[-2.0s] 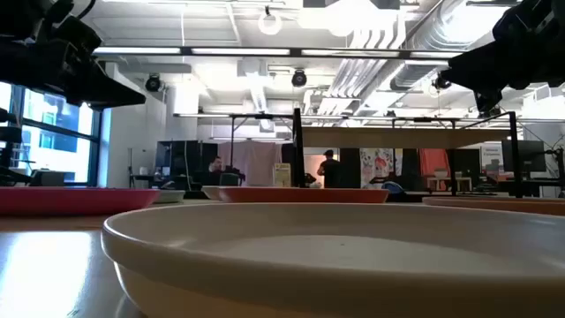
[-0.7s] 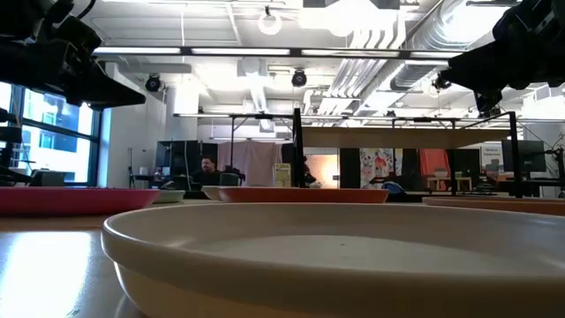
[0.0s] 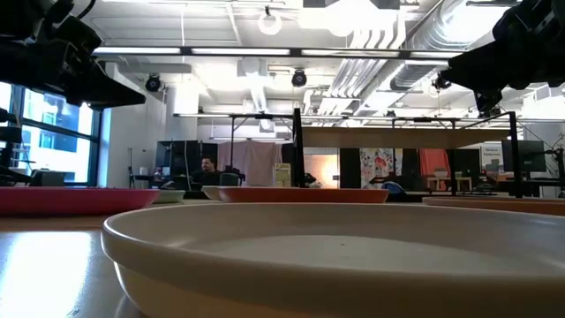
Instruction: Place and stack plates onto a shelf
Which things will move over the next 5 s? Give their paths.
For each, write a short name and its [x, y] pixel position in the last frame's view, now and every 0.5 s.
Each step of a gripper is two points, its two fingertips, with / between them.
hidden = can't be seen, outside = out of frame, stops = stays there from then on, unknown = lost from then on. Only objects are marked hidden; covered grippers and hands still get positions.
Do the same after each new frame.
robot's left gripper: [144, 99]/[144, 99] [148, 84]/[148, 82] [151, 67]/[150, 64] [150, 47]/[149, 44] [148, 41]/[148, 38] [139, 5]/[138, 2] outside outside [189, 5]/[190, 2] [203, 24]/[203, 21] [206, 26]/[207, 23]
robot's right gripper: [448, 64]/[442, 73] [448, 64]/[442, 73] [448, 64]/[442, 73] [448, 64]/[442, 73] [446, 63]/[441, 72] outside/[449, 10] outside outside [376, 2]/[371, 10] [348, 49]/[344, 56] [353, 96]/[346, 98]

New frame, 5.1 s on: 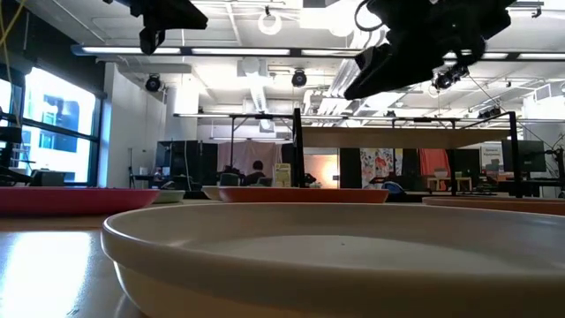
orange-red plate: [304, 195] [304, 195] [304, 195] [306, 195] [308, 194] [311, 193] [322, 152] [333, 55] [361, 46] [398, 95] [426, 114]
robot's right gripper: [358, 95]/[348, 96] [375, 128]/[360, 131] [388, 149]/[370, 149] [381, 192]/[363, 188] [376, 216]/[361, 210] [367, 207]/[366, 206] [361, 122]/[361, 122] [374, 7]/[374, 7] [376, 28]/[376, 28] [395, 90]/[395, 90] [411, 111]/[411, 111]

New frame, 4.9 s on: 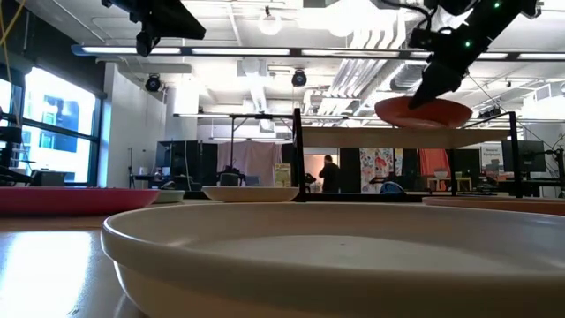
orange-red plate: [424, 113] [435, 118] stops
robot's left gripper: [204, 36]/[205, 33] [204, 36]/[205, 34] [204, 37]/[205, 35] [205, 36]/[205, 34] [204, 37]/[205, 34] [204, 37]/[205, 34] [204, 37]/[205, 34] [187, 68]/[188, 65] [178, 122]/[180, 120] [159, 158]/[163, 156] [141, 183]/[144, 182]
robot's right gripper: [409, 108]/[409, 108] [419, 117]/[419, 117] [419, 118]/[419, 118] [419, 118]/[419, 118] [419, 118]/[419, 118] [419, 118]/[420, 118] [417, 111]/[417, 109] [402, 45]/[402, 50] [401, 39]/[401, 47] [395, 65]/[396, 71] [391, 82]/[392, 88]

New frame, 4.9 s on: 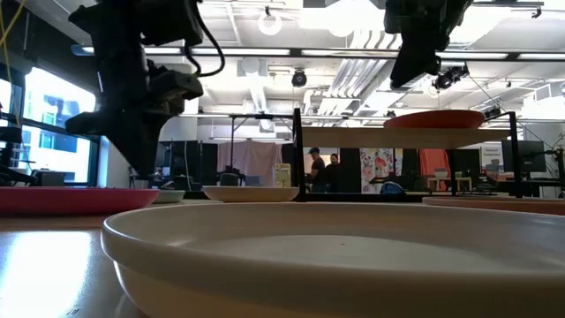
pink plate: [67, 201] [67, 201] [68, 198] [75, 184] [73, 186] [91, 189] [117, 176] [143, 158] [162, 135] [185, 114] [210, 96]
robot's left gripper: [144, 176]/[148, 175] [129, 196]/[134, 195] [132, 197]/[136, 196] [127, 208]/[131, 208] [121, 207]/[121, 207] [131, 181]/[131, 181] [136, 153]/[136, 153] [123, 119]/[123, 119] [115, 94]/[115, 94] [122, 59]/[122, 59] [134, 59]/[134, 59]
robot's right gripper: [391, 81]/[392, 87] [392, 83]/[393, 88] [392, 83]/[393, 88] [392, 83]/[393, 88] [392, 83]/[393, 88] [390, 81]/[391, 87] [387, 76]/[390, 83] [379, 62]/[384, 71] [380, 59]/[386, 68] [359, 75]/[368, 85] [327, 80]/[337, 92]

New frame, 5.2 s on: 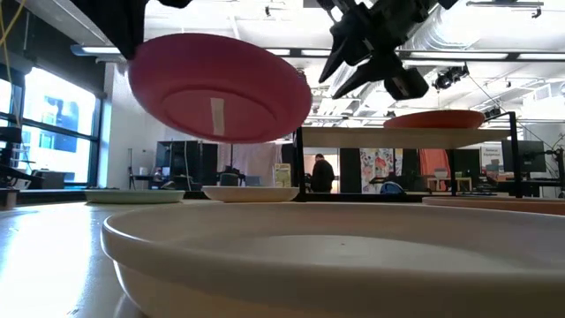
pink plate: [220, 88] [237, 83] [251, 81] [258, 81] [262, 79] [264, 79] [267, 88] [285, 104] [322, 82] [363, 67] [393, 72]
robot's left gripper: [138, 59]/[138, 59] [165, 61]/[165, 61] [185, 58]/[185, 58] [187, 57]/[187, 57] [198, 50]/[198, 50] [202, 53]/[200, 53] [204, 66]/[194, 65] [190, 53]/[178, 48] [194, 27]/[188, 24] [205, 42]/[202, 42] [209, 61]/[209, 62]
robot's right gripper: [321, 84]/[331, 96] [315, 82]/[325, 94] [319, 88]/[329, 99] [324, 95]/[334, 104] [331, 102]/[331, 103] [332, 103]/[333, 103] [332, 102]/[332, 102] [345, 104]/[345, 104] [375, 83]/[375, 83] [410, 66]/[410, 66] [438, 69]/[438, 69]

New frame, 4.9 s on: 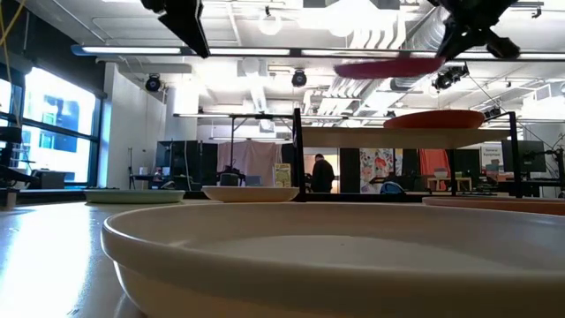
pink plate: [389, 68] [407, 88] [421, 95] [432, 101] [434, 104] [434, 106] [433, 114] stops
robot's left gripper: [209, 57]/[208, 58] [200, 74]/[200, 76] [198, 78]/[198, 81] [196, 82]/[195, 85] [195, 83]/[195, 86] [195, 83]/[195, 86] [195, 83]/[195, 86] [196, 86]/[195, 88] [192, 109]/[191, 111] [223, 121]/[221, 123] [228, 163]/[224, 166]
robot's right gripper: [433, 66]/[433, 66] [449, 81]/[449, 81] [466, 85]/[466, 85] [479, 89]/[479, 89] [479, 93]/[479, 93] [477, 98]/[477, 98] [470, 97]/[479, 100] [454, 84]/[464, 89] [439, 60]/[448, 69] [431, 37]/[437, 49] [435, 33]/[440, 46]

